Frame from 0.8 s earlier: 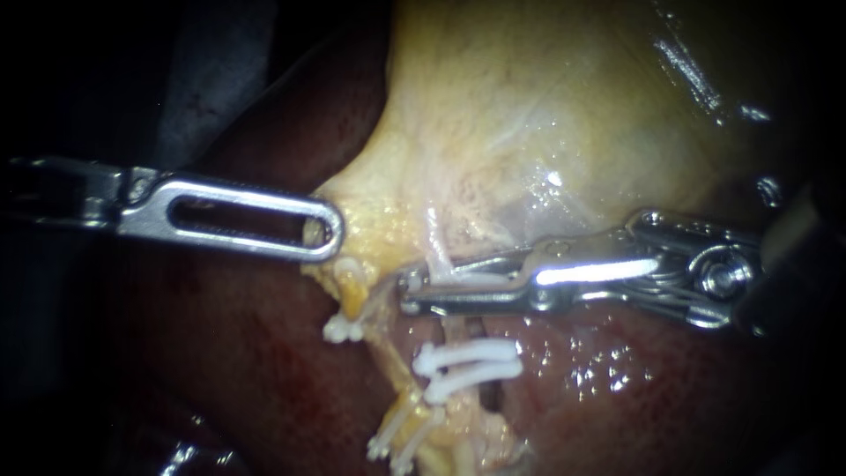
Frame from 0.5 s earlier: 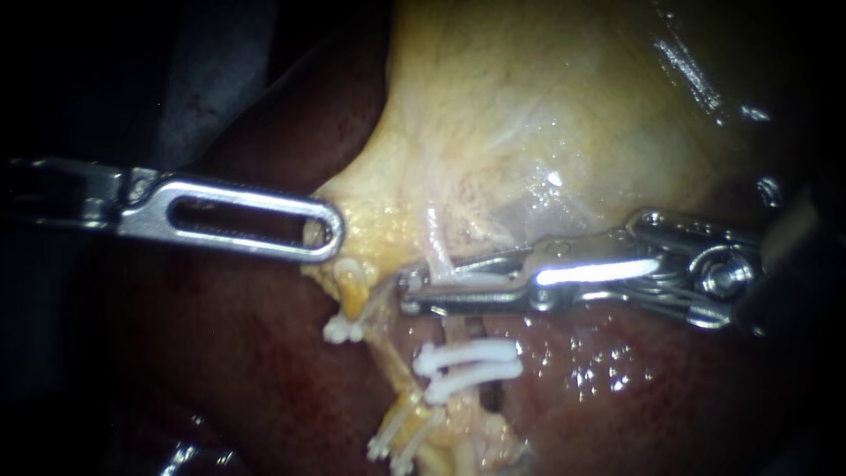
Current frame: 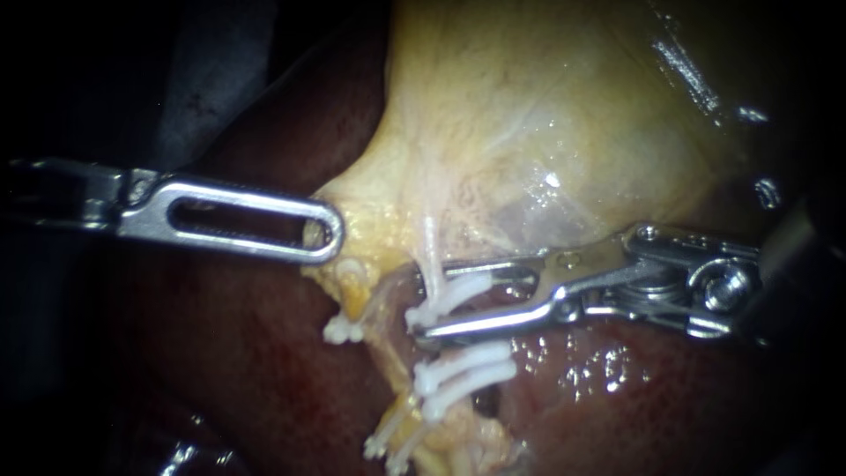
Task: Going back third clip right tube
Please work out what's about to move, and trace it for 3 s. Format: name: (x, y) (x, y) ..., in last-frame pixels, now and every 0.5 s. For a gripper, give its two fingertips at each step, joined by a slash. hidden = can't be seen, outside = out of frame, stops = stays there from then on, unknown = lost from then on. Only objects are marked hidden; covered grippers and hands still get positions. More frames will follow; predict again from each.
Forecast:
right gripper: (415, 274)/(415, 337) (406, 269)/(409, 341) (404, 264)/(411, 341) (433, 253)/(443, 326) (466, 239)/(478, 313) (505, 222)/(517, 302) (535, 209)/(549, 294)

